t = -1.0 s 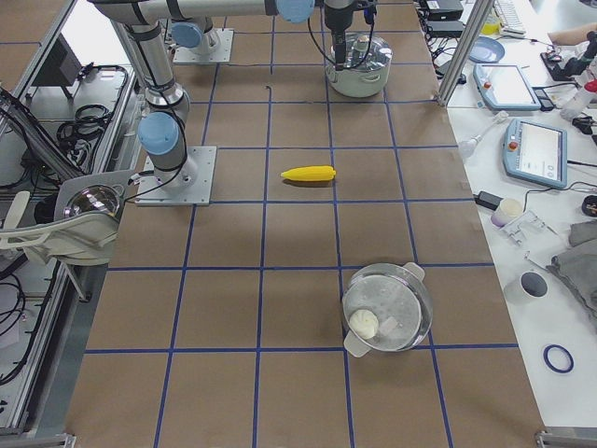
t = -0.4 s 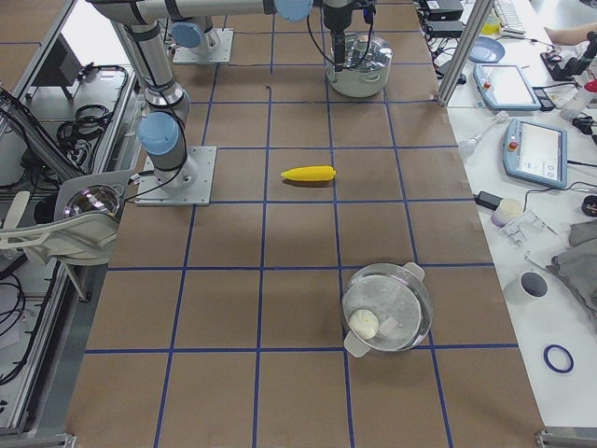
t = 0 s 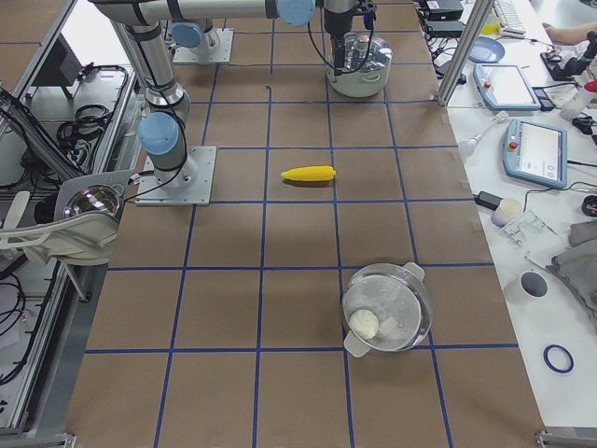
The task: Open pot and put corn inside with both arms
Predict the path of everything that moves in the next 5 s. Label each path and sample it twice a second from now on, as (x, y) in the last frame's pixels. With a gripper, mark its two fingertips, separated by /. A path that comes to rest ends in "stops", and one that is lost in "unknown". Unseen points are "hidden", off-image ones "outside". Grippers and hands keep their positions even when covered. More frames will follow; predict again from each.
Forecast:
yellow corn cob: (309, 174) (309, 174) (309, 174) (309, 174) (309, 174) (309, 174) (309, 172) (320, 153) (330, 135) (341, 110) (355, 69)
glass pot lid: (361, 49) (361, 49) (361, 49) (361, 49) (361, 49) (361, 49) (361, 49) (365, 43) (369, 37) (368, 30) (356, 18)
left gripper: (339, 75)/(338, 66) (334, 95)/(333, 86) (329, 114)/(329, 105) (325, 140)/(325, 130) (321, 166)/(321, 156) (320, 176)/(320, 166) (322, 180)/(322, 170) (332, 160)/(332, 151) (342, 140)/(342, 131) (353, 115)/(353, 106) (366, 74)/(365, 66)
right gripper: outside outside outside outside outside outside (364, 42)/(364, 36) (367, 36)/(367, 30) (369, 30)/(369, 23) (368, 23)/(368, 16) (357, 11)/(357, 6)

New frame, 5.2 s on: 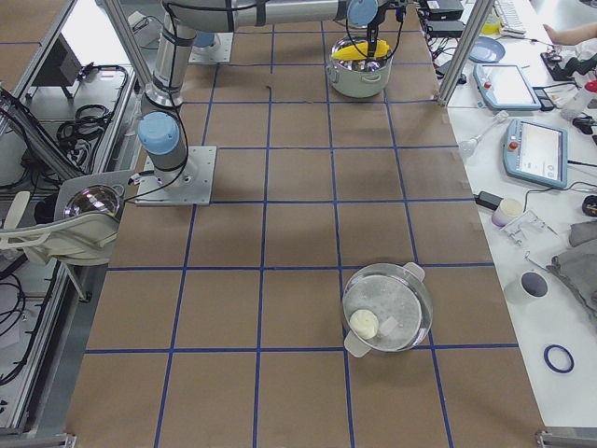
yellow corn cob: (361, 50) (360, 40) (360, 39) (360, 48) (362, 63) stops
glass pot lid: (351, 12) (337, 20) (331, 28) stops
left gripper: (371, 56)/(370, 48) (369, 46)/(368, 38) (368, 44)/(367, 36) (368, 47)/(367, 38) (368, 47)/(367, 37) (360, 61)/(359, 51) (336, 75)/(336, 66) (322, 79)/(322, 70) (325, 75)/(325, 66) stops
right gripper: (352, 7)/(352, 1) (338, 14)/(338, 8) (332, 22)/(332, 16) (331, 25)/(331, 18) (331, 21)/(331, 14) outside outside outside outside outside outside

